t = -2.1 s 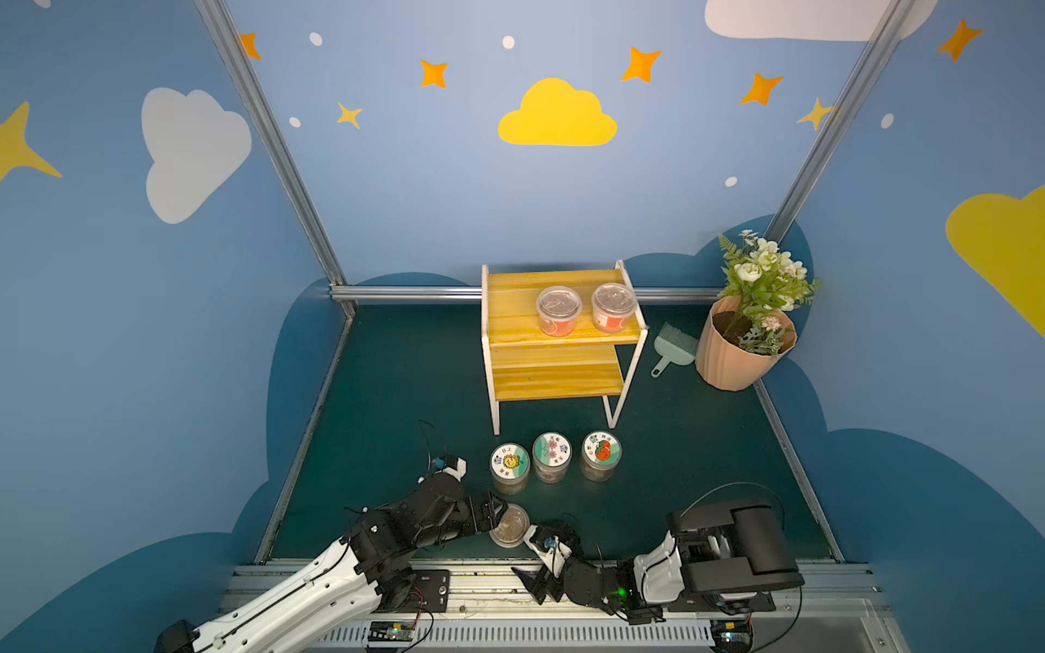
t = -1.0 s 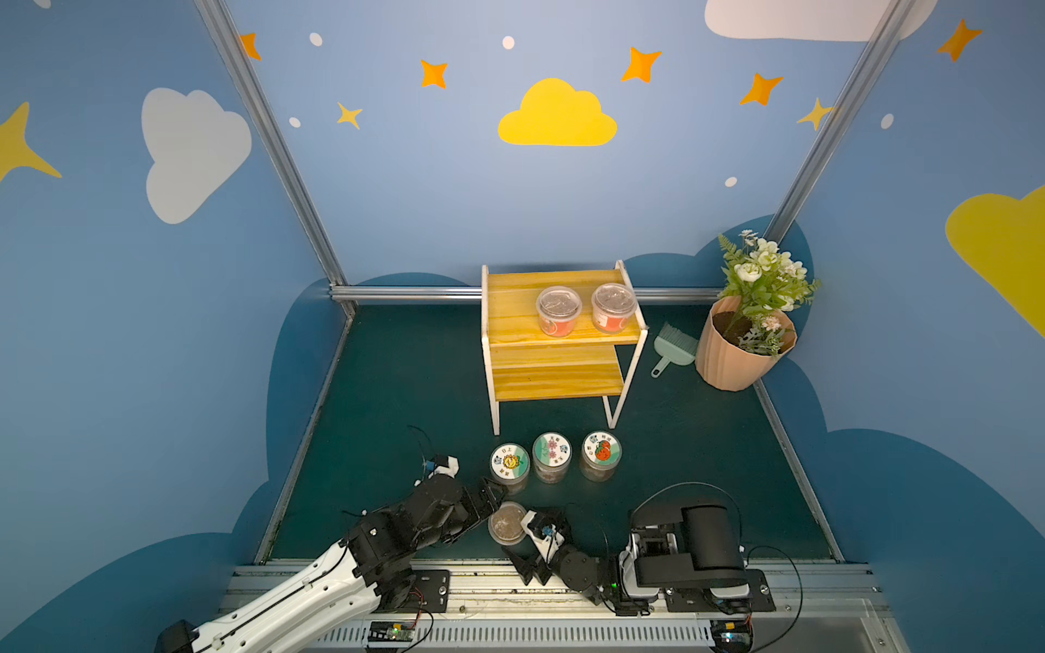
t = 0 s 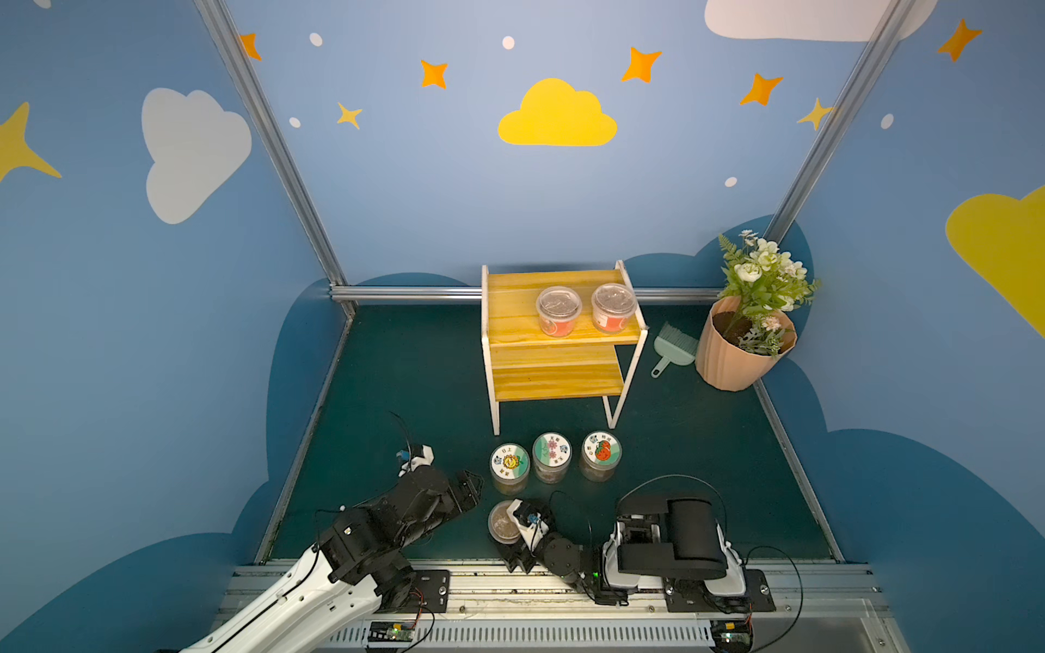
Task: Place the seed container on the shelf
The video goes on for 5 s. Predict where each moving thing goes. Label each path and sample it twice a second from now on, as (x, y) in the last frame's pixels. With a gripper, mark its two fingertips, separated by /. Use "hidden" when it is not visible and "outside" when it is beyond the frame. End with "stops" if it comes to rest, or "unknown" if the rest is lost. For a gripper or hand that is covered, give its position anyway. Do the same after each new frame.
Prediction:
clear seed tub with red label: (506, 524) (509, 524) (511, 524) (506, 504) (511, 451) (512, 398) (509, 351) (506, 314) stops
left gripper: (473, 477)/(477, 496) (472, 464)/(475, 485) (469, 454)/(472, 476) (475, 407)/(480, 433) (471, 363)/(477, 389) (468, 345)/(474, 371) (466, 343)/(471, 369) (467, 343)/(470, 367) (470, 344)/(471, 368) stops
right gripper: (496, 544)/(529, 508) (498, 544)/(530, 512) (499, 544)/(532, 514) (496, 526)/(530, 497) (498, 475)/(534, 445) (497, 423)/(535, 396) (492, 377)/(531, 354) (488, 338)/(528, 318) (486, 335)/(531, 318) (484, 332)/(539, 320) (482, 338)/(558, 331)

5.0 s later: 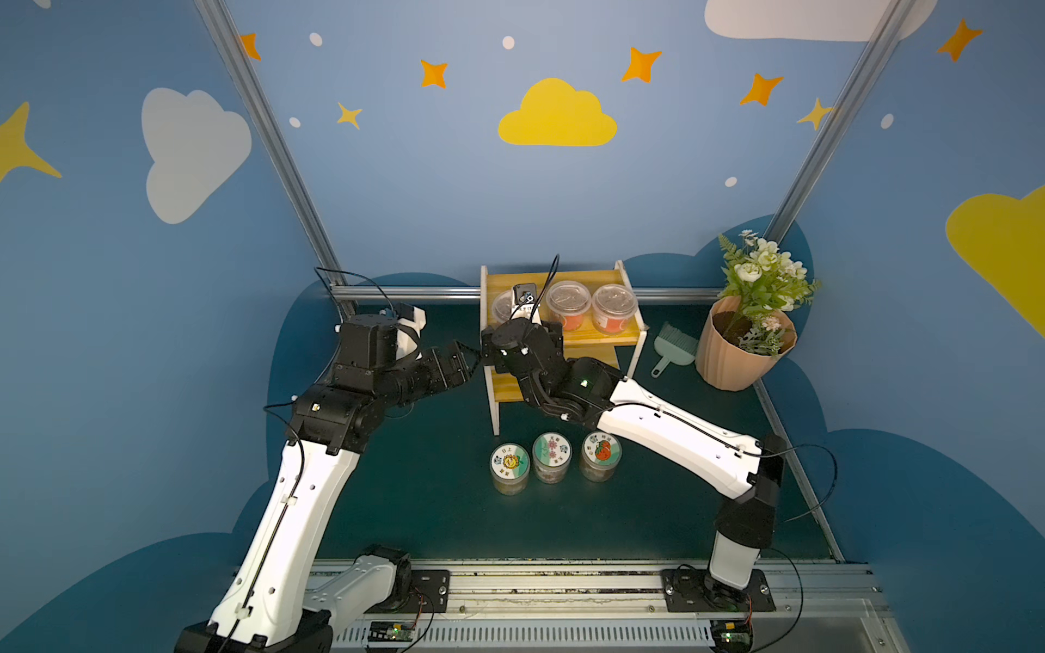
left gripper: (475, 348)/(473, 372) (467, 349)/(465, 372) (467, 389)/(464, 411) (505, 447)/(502, 470) (561, 458)/(558, 487) (524, 450)/(522, 479) (488, 455)/(488, 485) (494, 453)/(493, 483) stops
right gripper: (482, 336)/(558, 330) (482, 366)/(558, 354) (511, 421)/(586, 410) (585, 472)/(654, 456) (617, 487)/(667, 463) (597, 464)/(640, 436) (589, 482)/(633, 452) (584, 487)/(627, 457) (580, 487)/(623, 457) (578, 482)/(621, 454) (576, 477)/(618, 453)

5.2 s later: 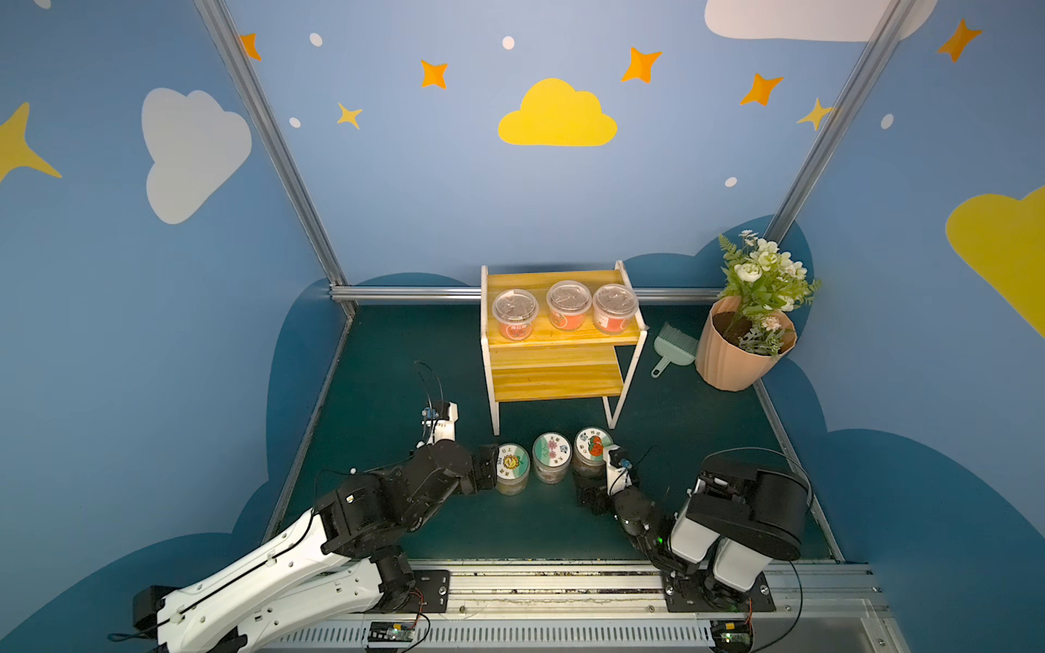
seed jar with tomato lid: (593, 452) (591, 452) (604, 450) (606, 449) (606, 449) (606, 447) (609, 446) (609, 449) (611, 438) (618, 442) (602, 428)
left gripper: (498, 449)/(496, 480) (493, 449)/(491, 480) (493, 449)/(491, 480) (493, 449)/(491, 480) (492, 449)/(491, 480) (489, 449)/(488, 480) (490, 446)/(488, 479) (491, 444)/(490, 477) (495, 441)/(494, 474) (500, 437)/(497, 471) (509, 429)/(506, 464)
right gripper: (575, 475)/(617, 452) (575, 470)/(616, 452) (588, 468)/(629, 452) (588, 467)/(631, 450) (588, 468)/(632, 451) (587, 463)/(630, 447) (589, 461)/(632, 446) (589, 467)/(631, 451) (590, 458)/(634, 440) (598, 465)/(640, 445) (585, 455)/(626, 430)

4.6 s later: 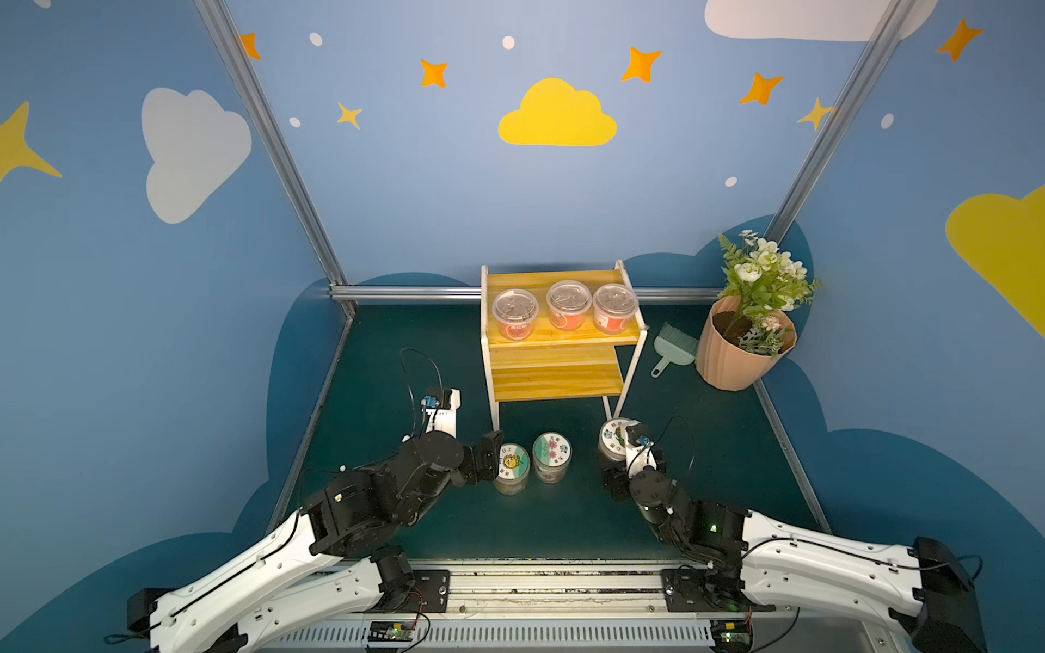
seed jar with tomato lid: (619, 444) (598, 424) (596, 389) (593, 374) (591, 365) (588, 365) (584, 371) (581, 370) (577, 370) (581, 372) hidden
left gripper: (501, 436)/(498, 470) (511, 428)/(508, 462) (516, 415)/(514, 446) (512, 412)/(510, 442) (507, 415)/(504, 445) (500, 421)/(499, 451) (498, 424)/(497, 454) (497, 426)/(495, 454) (493, 428)/(492, 457) (489, 431)/(487, 461) (487, 437)/(486, 466)
right gripper: (599, 467)/(642, 447) (581, 452)/(622, 426) (575, 408)/(619, 392) (571, 388)/(616, 377) (567, 377)/(614, 370) (564, 375)/(611, 370) (559, 379)/(607, 376) (556, 377)/(604, 375) (553, 377)/(601, 376) (558, 379)/(604, 380) (564, 394)/(613, 396)

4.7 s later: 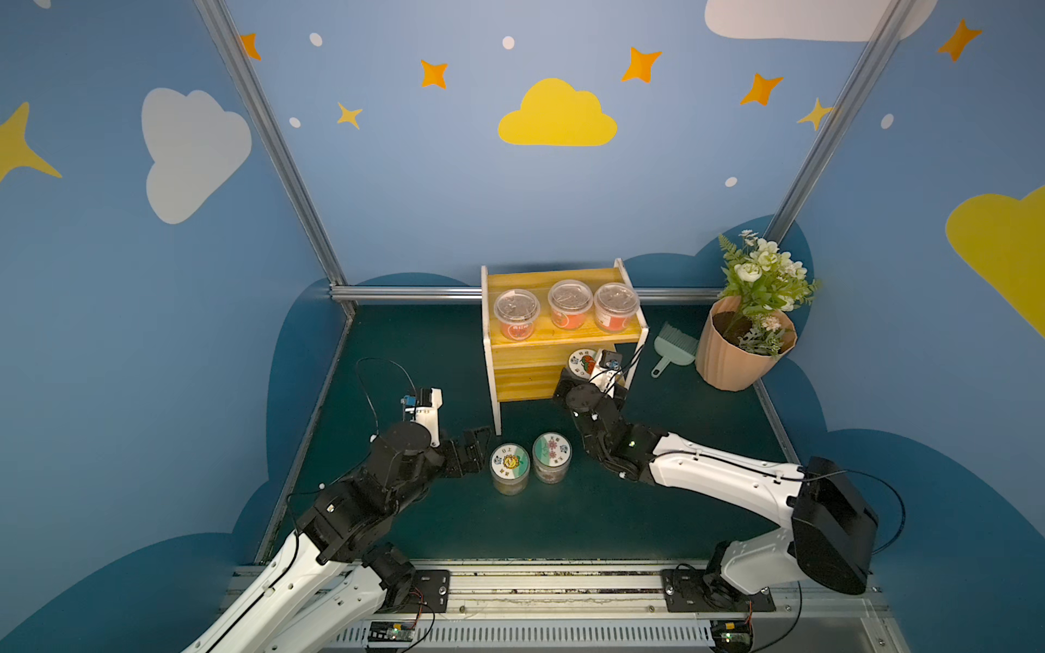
left gripper: (487, 433)/(485, 462) (488, 440)/(486, 468) (489, 448)/(487, 475) (494, 456)/(490, 482) (501, 468)/(493, 493) (508, 467)/(498, 493) stops
right gripper: (562, 379)/(607, 382) (566, 404)/(617, 406) (571, 429)/(627, 430) (577, 460)/(640, 458) (566, 491)/(616, 469) (545, 491)/(591, 465) (540, 483)/(581, 458) (538, 474)/(577, 453) (536, 468)/(576, 450) stops

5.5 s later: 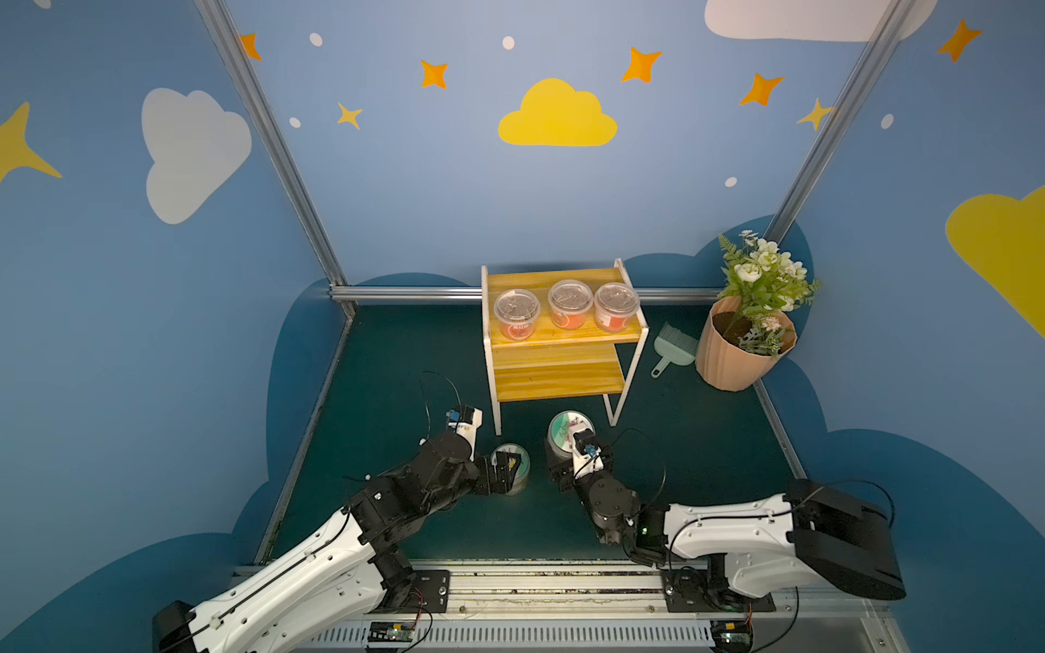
seed jar with pink flower lid: (570, 436) (585, 413) (588, 384) (589, 369) (588, 366) (591, 364) stops
left gripper: (521, 457)/(513, 485) (526, 452)/(518, 480) (526, 449)/(519, 477) (522, 451)/(514, 478) (519, 457)/(510, 485) (515, 466)/(505, 492) (512, 473)/(502, 498) stops
right gripper: (550, 459)/(593, 438) (565, 438)/(607, 416) (565, 402)/(611, 387) (567, 380)/(612, 374) (565, 375)/(611, 372) (568, 370)/(613, 371) stops

